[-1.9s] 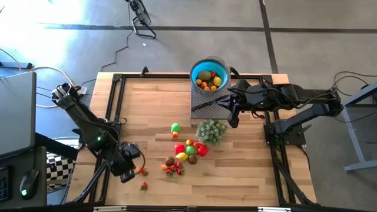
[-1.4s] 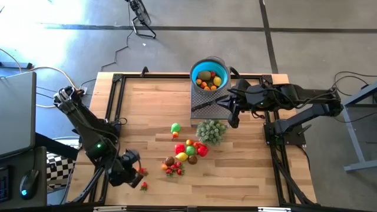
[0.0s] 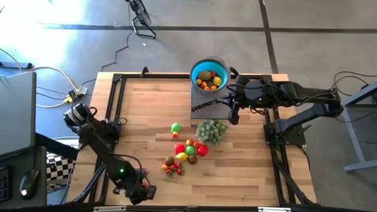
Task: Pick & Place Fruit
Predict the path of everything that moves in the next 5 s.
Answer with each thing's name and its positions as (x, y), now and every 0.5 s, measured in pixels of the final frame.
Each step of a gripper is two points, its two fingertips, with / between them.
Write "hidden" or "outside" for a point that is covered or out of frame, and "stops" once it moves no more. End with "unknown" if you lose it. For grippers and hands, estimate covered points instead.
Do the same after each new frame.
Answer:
red strawberry: (144, 186) (144, 186) hidden hidden hidden hidden hidden hidden hidden (171, 160) (189, 130)
robot's left gripper: (139, 199)/(140, 199) (139, 193)/(147, 194) (140, 193)/(148, 193) (141, 193)/(150, 192) (143, 192)/(148, 192) (146, 193)/(146, 193) (148, 193)/(148, 193) (152, 193)/(152, 193) (162, 185)/(162, 185) (178, 170)/(178, 170) (193, 145)/(193, 145)

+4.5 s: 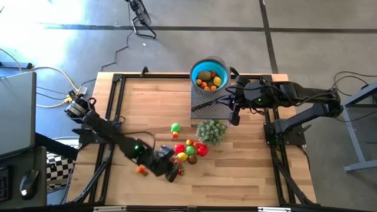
red strawberry: (171, 160) (189, 130) (202, 104) (197, 91) (192, 79) (189, 72) (189, 71) (189, 72) (190, 74) (192, 78) (193, 77)
robot's left gripper: (178, 170)/(178, 170) (193, 145)/(193, 145) (206, 106)/(206, 106) (201, 88)/(201, 88) (194, 81)/(194, 82) (191, 78)/(191, 78) (192, 76)/(192, 76) (192, 77)/(192, 77) (192, 79)/(192, 79) (196, 83)/(196, 83) (196, 83)/(196, 83)
robot's right gripper: (218, 101)/(218, 101) (224, 96)/(224, 96) (226, 90)/(226, 90) (225, 78)/(225, 78) (210, 75)/(210, 75) (203, 67)/(203, 67) (201, 70)/(204, 65) (192, 83)/(195, 71) (189, 81)/(192, 69) (189, 82)/(191, 70) (189, 80)/(191, 72)

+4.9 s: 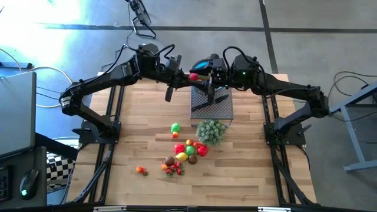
red strawberry: (193, 77) (193, 77) (193, 76) (193, 76) (193, 76) (193, 76) (193, 74) (196, 69) (203, 65) (209, 64) hidden
robot's left gripper: (196, 83)/(196, 83) (196, 83)/(196, 83) (196, 82)/(196, 82) (196, 81)/(196, 81) (196, 81)/(196, 81) (196, 81)/(196, 81) (198, 73)/(198, 76) (196, 68)/(196, 75) (181, 55)/(182, 61) (178, 53)/(180, 59) (177, 53)/(179, 59)
robot's right gripper: (189, 81)/(191, 72) (189, 79)/(190, 74) (190, 80)/(191, 74) (189, 83)/(191, 72) (189, 81)/(191, 73) (190, 79)/(190, 74) (189, 78)/(190, 72) (192, 71)/(194, 65) (199, 66)/(201, 62) (205, 70)/(208, 68) (205, 80)/(208, 77)

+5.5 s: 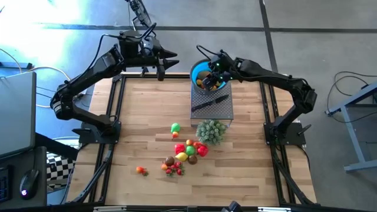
robot's left gripper: (177, 55)/(179, 61) (177, 55)/(179, 61) (176, 58)/(178, 64) (175, 60)/(177, 66) (175, 74)/(177, 80) (170, 100)/(173, 106) (157, 122)/(161, 127) (151, 133)/(156, 137) (165, 140)/(169, 145) (174, 143)/(178, 149) (177, 141)/(181, 147)
robot's right gripper: (206, 79)/(211, 75) (203, 78)/(207, 73) (215, 74)/(216, 71) (219, 82)/(220, 81) (220, 97)/(221, 96) (224, 111)/(224, 110) stops

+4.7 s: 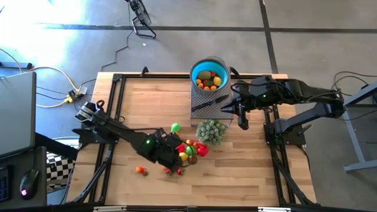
robot's left gripper: (175, 142)/(179, 148) (179, 141)/(184, 149) (181, 146)/(185, 157) (181, 149)/(185, 160) (179, 148)/(182, 159) (180, 149)/(183, 160) (180, 153)/(183, 164) (182, 154)/(185, 165) (185, 156)/(189, 166) stops

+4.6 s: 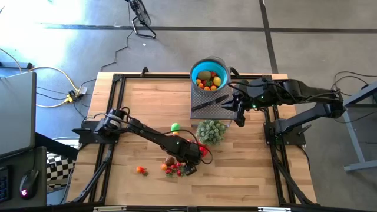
yellow lemon: hidden hidden hidden hidden hidden (197, 145) (199, 116) (201, 87) (203, 64) (206, 68) (207, 75)
robot's left gripper: (185, 156)/(190, 166) (185, 157)/(190, 166) (186, 157)/(189, 164) (185, 158)/(189, 165) (186, 157)/(189, 165) (196, 146)/(198, 155) (201, 115)/(204, 124) (201, 83)/(206, 90) (203, 62)/(207, 68) (206, 70)/(210, 76) (205, 74)/(209, 80)
robot's right gripper: (222, 107)/(222, 106) (222, 107)/(222, 106) (222, 107)/(222, 106) (222, 107)/(222, 106) (222, 107)/(222, 106) (223, 110)/(223, 109) (234, 108)/(234, 107) (236, 102)/(236, 101) (230, 91)/(230, 90) stops

